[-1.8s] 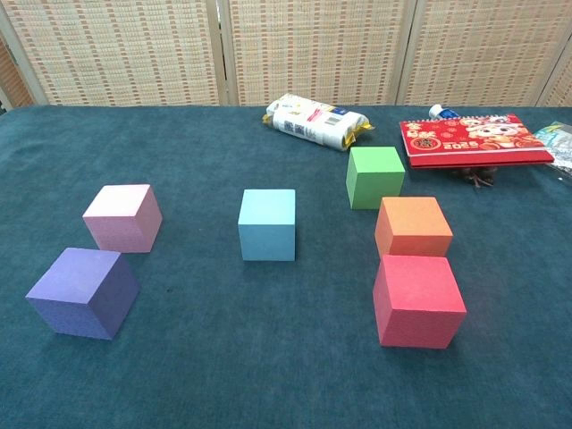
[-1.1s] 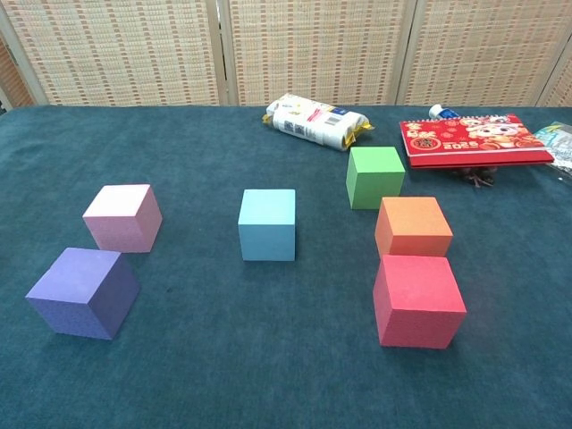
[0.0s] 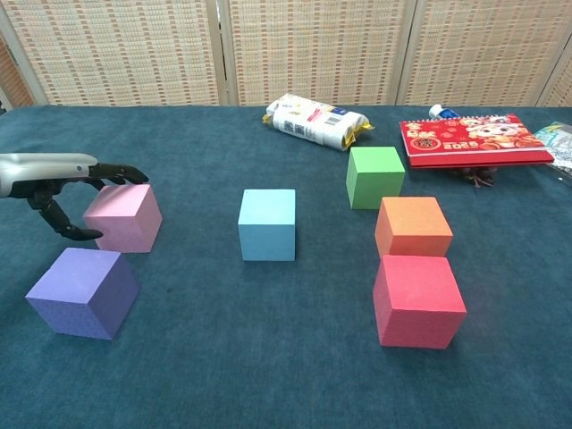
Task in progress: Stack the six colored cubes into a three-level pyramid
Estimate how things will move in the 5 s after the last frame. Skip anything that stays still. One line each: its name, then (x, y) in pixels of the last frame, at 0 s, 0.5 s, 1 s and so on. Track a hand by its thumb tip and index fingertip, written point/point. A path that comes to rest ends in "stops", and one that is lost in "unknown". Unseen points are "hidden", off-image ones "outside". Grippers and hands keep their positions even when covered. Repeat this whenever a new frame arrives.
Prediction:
pink cube: (123, 218) (138, 210) (175, 218) (201, 223) (212, 223) (219, 223) stops
left robot hand: (102, 235)/(148, 181) (122, 220)/(152, 180) (161, 228)/(192, 187) (188, 232)/(219, 191) (201, 232)/(231, 191) (208, 231)/(238, 190) (209, 238)/(246, 187) (196, 225)/(238, 166) (141, 193)/(182, 123) (71, 179)/(112, 99) (49, 178)/(89, 95)
right robot hand: outside outside outside outside outside outside outside outside outside (489, 244)/(447, 169) (445, 251)/(413, 194)

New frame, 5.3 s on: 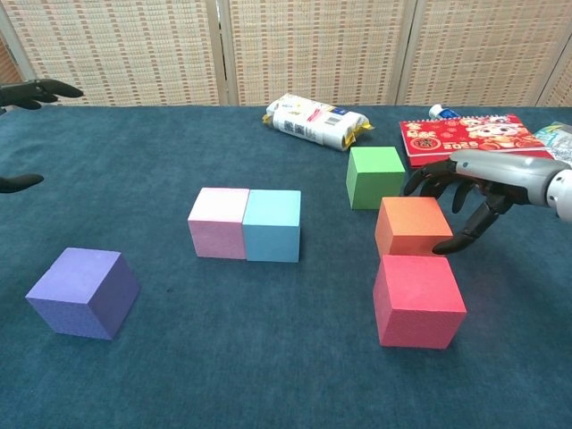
orange cube: (412, 233) (409, 231) (366, 218) (341, 218) (329, 224) stops
left robot hand: (43, 178)/(83, 94) (41, 174)/(80, 89) (29, 170)/(68, 83) (24, 171)/(63, 83) (23, 174)/(62, 85) (24, 174)/(64, 86) (25, 174)/(65, 85) (26, 174)/(66, 87) (28, 175)/(68, 88) (28, 176)/(68, 89) (28, 180)/(68, 93)
right robot hand: (433, 250)/(405, 194) (423, 249)/(404, 199) (376, 233)/(362, 183) (348, 232)/(341, 184) (334, 238)/(330, 191) (331, 241)/(327, 193) (330, 241)/(325, 193) (329, 238)/(325, 190) (332, 236)/(326, 189) (329, 231)/(329, 186) (326, 235)/(327, 189)

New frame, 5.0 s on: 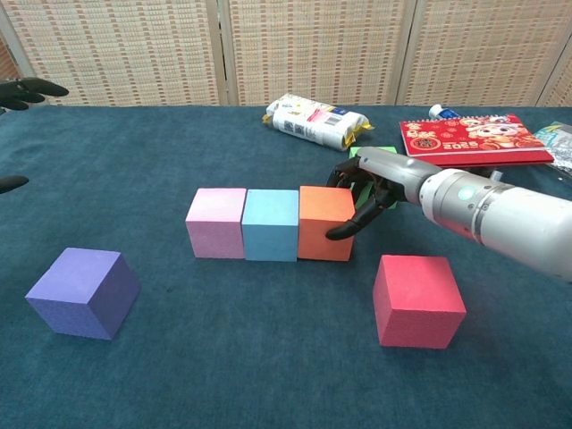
light blue cube: (271, 225) (270, 225) (270, 225) (270, 225) (269, 225) (266, 225) (258, 225) stops
orange cube: (325, 223) (324, 226) (324, 226) (324, 226) (324, 226) (321, 226) (312, 228) stops
purple cube: (85, 293) (85, 293) (85, 293) (85, 293) (85, 293) (85, 293) (85, 293) (85, 293) (85, 293) (86, 289) (99, 246)
left robot hand: (28, 180)/(68, 93) (30, 180)/(71, 93) (33, 174)/(73, 87) (35, 172)/(74, 85) (35, 176)/(74, 92) (30, 180)/(70, 96) (30, 186)/(73, 105) (27, 211)/(82, 135) (16, 277)/(87, 202) (49, 310)/(113, 233) (74, 261)/(121, 205)
right robot hand: (326, 235)/(327, 189) (331, 249)/(318, 169) (329, 244)/(308, 162) (353, 212)/(317, 124) (367, 206)/(328, 123) (346, 221)/(307, 141) (349, 214)/(310, 130) (430, 164)/(390, 62) (567, 125)/(532, 2) outside outside

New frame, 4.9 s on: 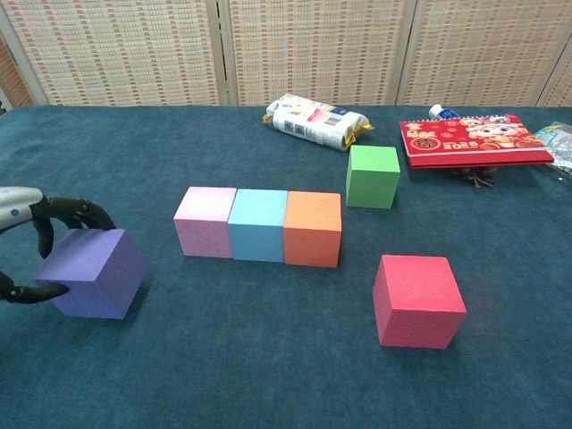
purple cube: (92, 273) (143, 185) (221, 168) (224, 170) (233, 179) (231, 180) (224, 180) stops
left robot hand: (68, 289)/(116, 233) (121, 195)/(162, 144) (205, 171)/(240, 131) (213, 173)/(245, 134) (223, 183)/(254, 143) (221, 183)/(251, 143) (216, 183)/(245, 144) (214, 184)/(243, 145) (215, 185)/(244, 145) (216, 188)/(245, 147) (212, 192)/(248, 143)

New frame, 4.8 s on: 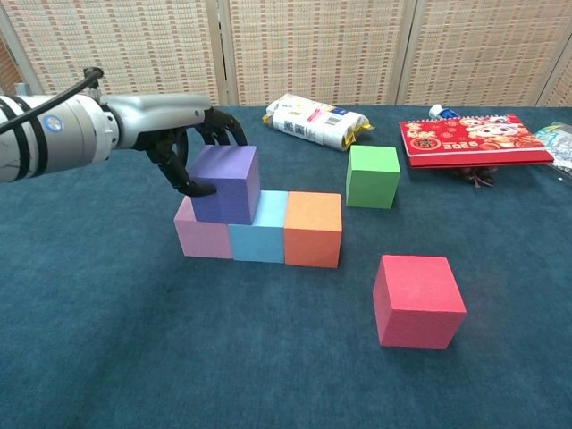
green cube: (373, 177) (373, 177) (373, 177) (373, 177) (373, 177) (373, 178) (379, 165) (379, 150) (330, 165) (303, 174) (294, 179)
left robot hand: (215, 189)/(246, 147) (208, 197)/(250, 137) (161, 164)/(201, 92) (81, 159)/(117, 78) (33, 173)/(68, 86) (21, 175)/(53, 87) (6, 172)/(39, 82) (0, 170)/(21, 80) (0, 172)/(11, 82) (0, 174)/(6, 85) (0, 177)/(4, 87)
right robot hand: outside outside outside (447, 172)/(423, 99) (397, 184)/(383, 132) (375, 190)/(371, 147) (378, 178)/(377, 134) (382, 164)/(374, 111) (330, 180)/(330, 127) (300, 189)/(305, 136) (290, 194)/(297, 142)

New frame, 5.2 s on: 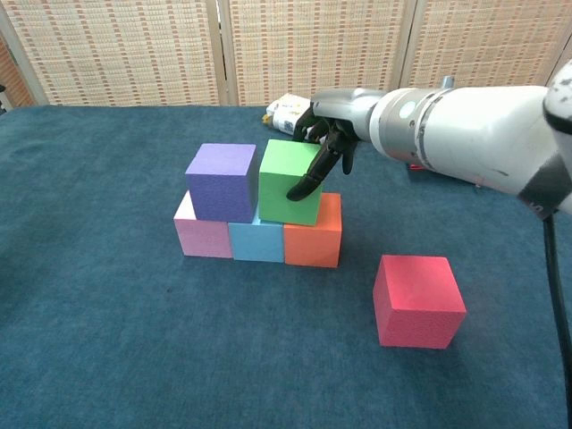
green cube: (291, 181) (287, 184) (284, 185) (282, 185) stops
left robot hand: (0, 178)/(4, 88) (0, 179)/(5, 90) (0, 181)/(7, 92) (0, 182)/(7, 93) (0, 184)/(7, 95) (0, 184)/(8, 95) (0, 184)/(9, 95) (0, 186)/(12, 97) stops
right robot hand: (288, 197)/(294, 144) (285, 199)/(290, 146) (281, 199)/(287, 147) (279, 199)/(285, 147) (278, 199)/(284, 147) (278, 199)/(281, 143) (282, 199)/(276, 133) (284, 198)/(277, 137) (282, 194)/(280, 144) stops

